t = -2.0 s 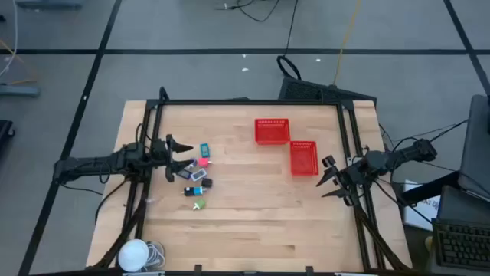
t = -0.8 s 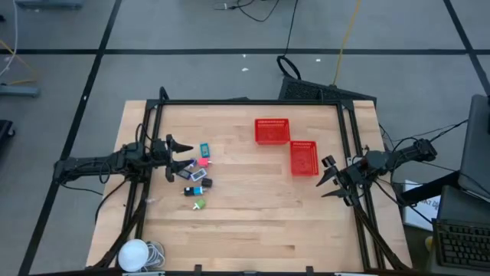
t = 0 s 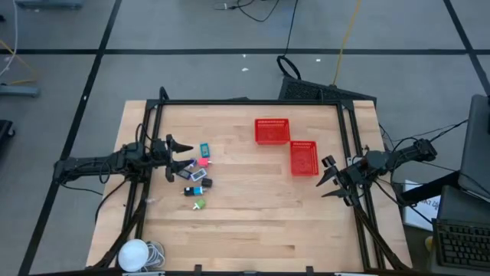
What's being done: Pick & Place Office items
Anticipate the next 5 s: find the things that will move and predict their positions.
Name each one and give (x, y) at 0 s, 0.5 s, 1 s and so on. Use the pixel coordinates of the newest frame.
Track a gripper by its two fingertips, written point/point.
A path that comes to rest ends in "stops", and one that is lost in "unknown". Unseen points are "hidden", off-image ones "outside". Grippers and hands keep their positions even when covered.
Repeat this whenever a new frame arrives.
robot's left gripper: (194, 148)/(194, 161) (194, 149)/(194, 161) (194, 149)/(194, 161) (193, 146)/(194, 159) (191, 143)/(193, 157) (188, 136)/(188, 146) (194, 142)/(195, 147) (203, 147)/(213, 151) (201, 149)/(213, 151) (196, 151)/(208, 152) (198, 153)/(210, 155)

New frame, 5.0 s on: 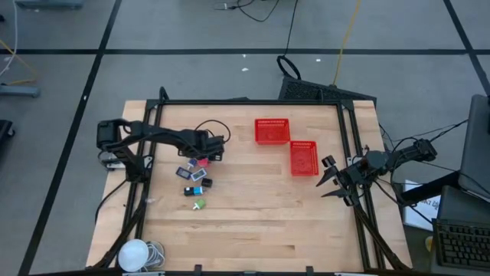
teal rectangular device: hidden hidden hidden hidden (226, 137) (234, 145) (243, 151) (250, 150) (256, 150) stops
robot's left gripper: (198, 153)/(210, 155) (199, 153)/(211, 156) (202, 155)/(209, 156) (208, 142)/(214, 145) (230, 143)/(235, 149) (241, 156)/(241, 164) (238, 144)/(239, 151) (248, 145)/(248, 151) (253, 144)/(253, 149) stops
robot's right gripper: (321, 197)/(316, 188) (321, 197)/(316, 188) (321, 197)/(316, 188) (321, 197)/(316, 188) (321, 197)/(316, 188) (321, 197)/(316, 188) (322, 193)/(317, 184) (308, 161)/(308, 154) (294, 161)/(296, 152) (268, 154)/(271, 144) (254, 157)/(257, 147)

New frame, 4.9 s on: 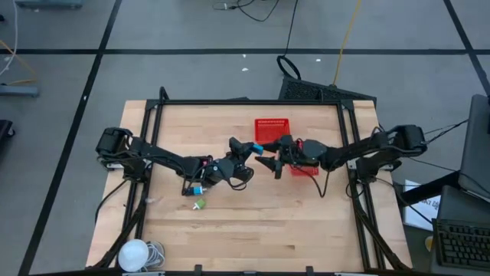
teal rectangular device: (256, 150) (256, 150) (256, 150) (265, 148) (279, 145) (285, 143) (285, 143) (286, 143) (287, 142) (283, 137) (276, 129)
robot's left gripper: (253, 142)/(253, 149) (253, 142)/(253, 149) (253, 144)/(253, 151) (248, 145)/(252, 159) (228, 150)/(224, 166) (217, 142)/(214, 157) (191, 140)/(188, 156) (185, 142)/(183, 157) (188, 142)/(188, 155) stops
robot's right gripper: (255, 157)/(258, 147) (254, 155)/(256, 149) (255, 153)/(255, 151) (263, 149)/(264, 147) (281, 145)/(281, 143) (286, 146)/(287, 143) (286, 145)/(287, 143) (286, 145)/(287, 143) (286, 145)/(287, 143) (286, 138)/(287, 136) (273, 128)/(274, 126)

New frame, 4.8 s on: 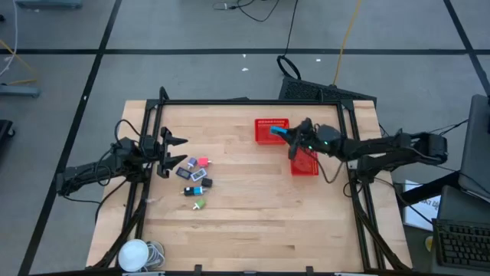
robot's right gripper: (278, 132)/(279, 130) (269, 127)/(271, 125) (270, 127)/(271, 126) (270, 129)/(271, 127) (272, 126)/(274, 125) (272, 127)/(274, 125) (272, 127)/(274, 125) (272, 127)/(274, 124) (272, 128)/(274, 125) (269, 126)/(271, 122) (263, 153)/(263, 147)

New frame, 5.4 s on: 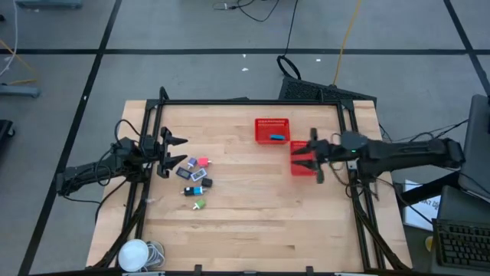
robot's left gripper: (188, 141)/(188, 156) (188, 142)/(188, 155) (188, 142)/(188, 155) (186, 153)/(181, 169) (193, 161)/(188, 176) (206, 160)/(205, 171) (206, 152)/(204, 159) (214, 160)/(215, 167) (192, 160)/(201, 167) (185, 162)/(196, 167) (186, 163)/(197, 169)
robot's right gripper: (293, 161)/(292, 154) (303, 166)/(302, 159) (302, 168)/(301, 162) (302, 167)/(301, 162) (302, 167)/(301, 161) stops

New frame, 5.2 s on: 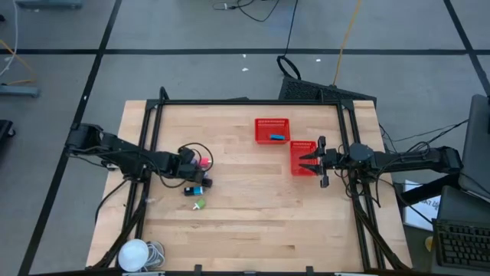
purple charger plug: (192, 163) (194, 162) (197, 162) (227, 162) (247, 171) (250, 179) stops
robot's left gripper: (186, 163)/(196, 168) (188, 161)/(195, 165) (196, 161)/(201, 165) (231, 160)/(234, 165) (252, 170)/(253, 174) (254, 179)/(255, 183) stops
robot's right gripper: (300, 164)/(300, 158) (300, 164)/(300, 158) (299, 160)/(300, 155) (293, 165)/(293, 160) (278, 173)/(278, 165) (258, 187)/(257, 174) (254, 189)/(252, 178) stops

